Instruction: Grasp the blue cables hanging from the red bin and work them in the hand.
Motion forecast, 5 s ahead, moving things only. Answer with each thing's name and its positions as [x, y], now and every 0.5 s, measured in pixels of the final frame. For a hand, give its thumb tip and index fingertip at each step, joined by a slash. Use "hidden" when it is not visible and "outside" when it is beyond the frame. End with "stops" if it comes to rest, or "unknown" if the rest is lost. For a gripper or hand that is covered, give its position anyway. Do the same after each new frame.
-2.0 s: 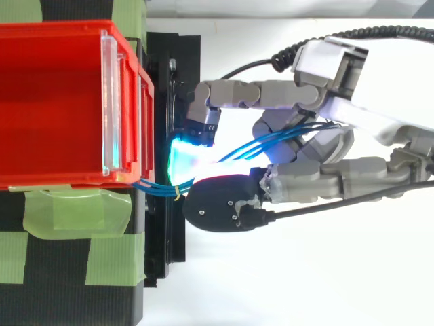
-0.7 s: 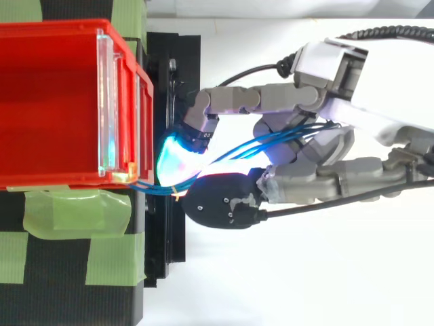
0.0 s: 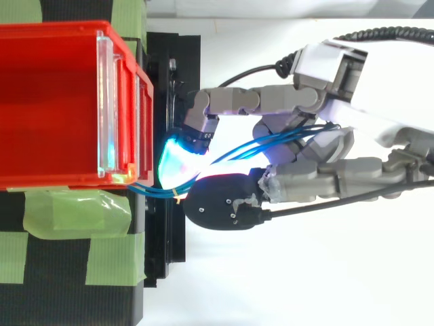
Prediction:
blue cable bundle: [227, 159] [227, 157] [227, 156] [228, 162] [229, 166] [229, 163] [229, 164] [231, 169] [233, 179] [229, 172] [229, 171]
grey robot hand: [199, 181]/[170, 185] [199, 178]/[170, 184] [200, 176]/[170, 183] [201, 183]/[171, 188] [201, 188]/[171, 190] [200, 184]/[170, 186] [201, 186]/[171, 186] [202, 196]/[173, 188] [203, 215]/[176, 194] [200, 196]/[176, 196] [199, 196]/[174, 196]

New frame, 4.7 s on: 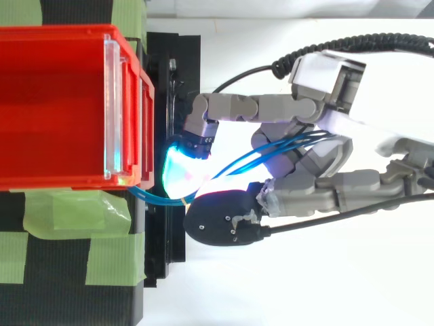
blue cable bundle: [229, 171] [229, 171] [229, 173] [229, 179] [229, 181] [227, 170] [227, 170] [226, 174] stops
grey robot hand: [199, 196]/[174, 196] [199, 196]/[174, 196] [199, 199]/[174, 197] [200, 206]/[182, 203] [199, 208]/[183, 206] [199, 195]/[177, 196] [200, 195]/[177, 196] [200, 200]/[179, 200] [201, 198]/[175, 200] [201, 196]/[170, 200] [202, 198]/[170, 201]

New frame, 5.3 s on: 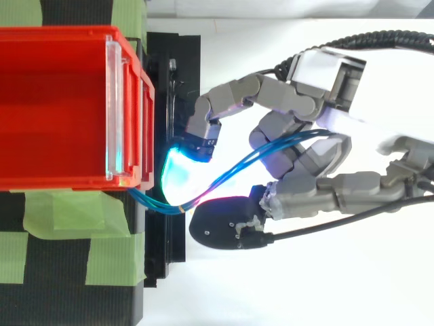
blue cable bundle: [226, 177] [231, 192] [231, 194] [229, 158] [226, 147] [219, 139] [214, 133] [215, 136] [219, 140] [232, 141] [240, 147]
grey robot hand: [202, 202]/[174, 202] [203, 230]/[197, 216] [203, 232]/[199, 220] [200, 190]/[198, 178] [193, 181]/[192, 168] [185, 166]/[182, 161] [180, 159]/[171, 157] [180, 161]/[168, 159] [184, 167]/[167, 166] [197, 168]/[179, 167] [211, 171]/[196, 169]

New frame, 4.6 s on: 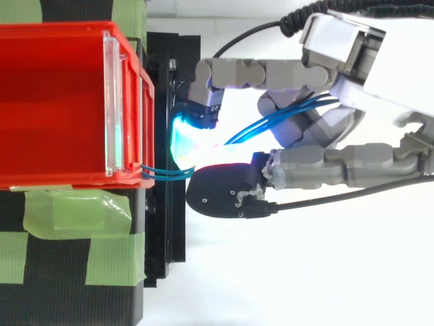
blue cable bundle: [235, 141] [241, 149] [248, 160] [254, 176] [260, 191] [262, 196] [262, 199] [261, 196] [259, 162] [258, 128] [257, 123]
grey robot hand: [201, 168]/[182, 166] [213, 171]/[199, 170] [225, 179]/[213, 178] [235, 194]/[222, 192] [245, 210]/[231, 205] [248, 219]/[236, 211] [249, 227]/[241, 216] [249, 234]/[243, 218] [248, 192]/[243, 177] [240, 148]/[237, 142] [237, 141]/[232, 137]

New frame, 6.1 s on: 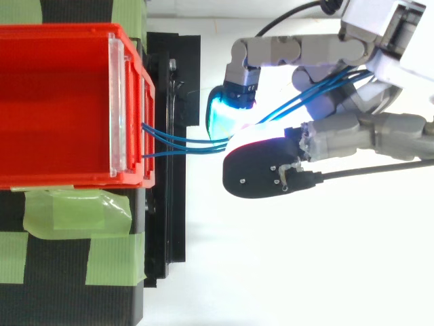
blue cable bundle: [255, 127] [253, 119] [253, 118] [253, 133] [253, 142] [251, 141] [249, 145] stops
grey robot hand: [232, 145]/[220, 141] [227, 136]/[216, 135] [227, 133]/[215, 133] [227, 155]/[215, 149] [227, 163]/[216, 157] [225, 163]/[212, 157] [223, 169]/[209, 159] [225, 168]/[201, 158] [228, 171]/[195, 156] [230, 191]/[197, 159] [229, 199]/[197, 161]

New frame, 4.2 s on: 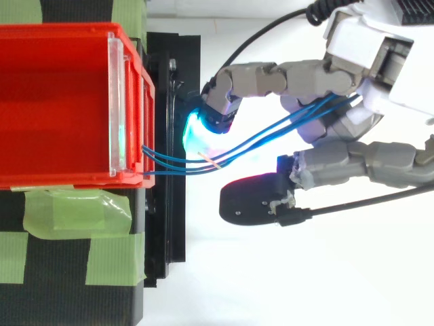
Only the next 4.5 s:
blue cable bundle: [248, 146] [249, 148] [248, 146] [247, 145] [245, 143] [243, 137] stops
grey robot hand: [229, 177]/[194, 156] [231, 201]/[199, 162] [227, 198]/[196, 161] [222, 192]/[193, 161] [217, 173]/[193, 162] [217, 162]/[190, 156] [218, 157]/[188, 154] [218, 156]/[186, 153] [219, 153]/[186, 154] [220, 153]/[185, 160]

